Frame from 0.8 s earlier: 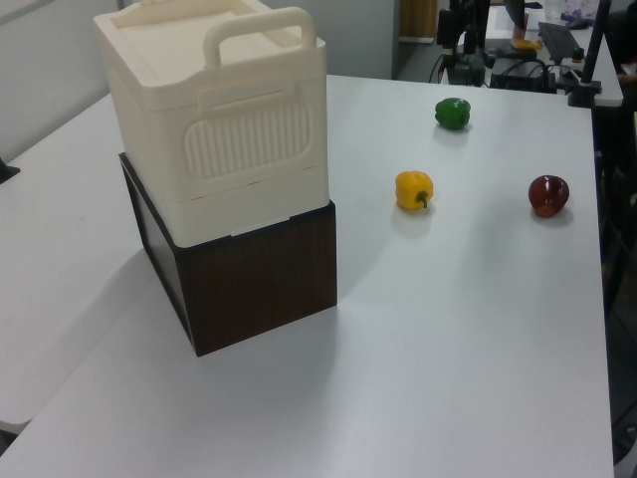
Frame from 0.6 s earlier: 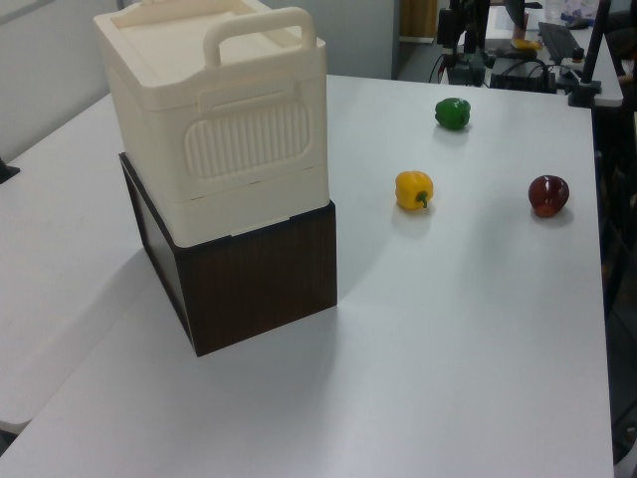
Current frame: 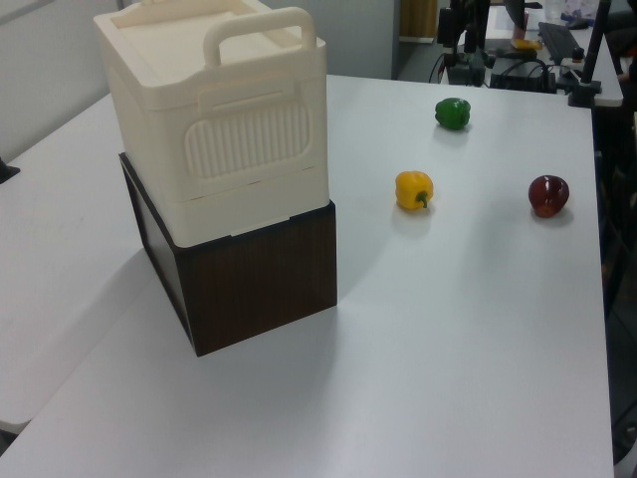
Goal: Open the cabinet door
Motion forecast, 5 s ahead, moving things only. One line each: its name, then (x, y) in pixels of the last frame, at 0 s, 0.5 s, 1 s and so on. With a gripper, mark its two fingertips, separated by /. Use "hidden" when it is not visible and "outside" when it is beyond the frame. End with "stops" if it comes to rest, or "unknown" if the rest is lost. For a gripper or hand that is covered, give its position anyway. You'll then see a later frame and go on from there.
gripper: (472, 54)/(453, 68) (472, 55)/(452, 68) (472, 55)/(452, 69) (465, 59)/(446, 72) (441, 69)/(428, 79) (411, 76)/(405, 86) (375, 77)/(375, 90) (355, 97)/(358, 116) (341, 103)/(342, 120) (327, 111)/(328, 129) (322, 125)/(323, 131)

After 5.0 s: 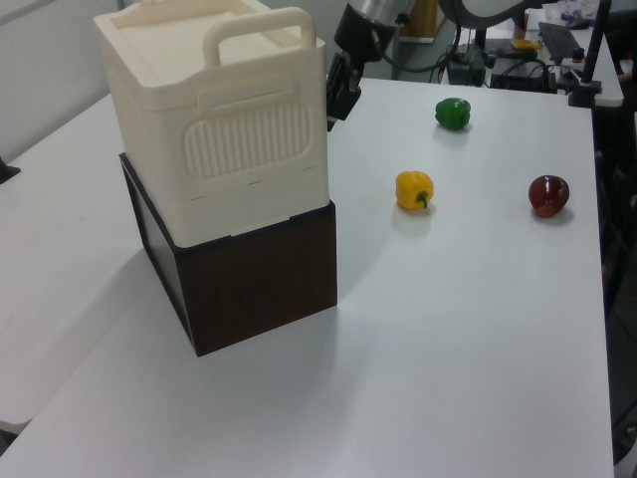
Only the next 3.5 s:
cream cabinet door: hidden hidden (296, 92) (315, 87) (325, 79) (329, 76) stops
gripper: (322, 125)/(323, 131) (322, 125)/(323, 130) (333, 123)/(334, 129) (375, 113)/(376, 116) (418, 81)/(419, 91) (462, 52)/(455, 69) (480, 45)/(462, 60) (482, 45)/(464, 61)

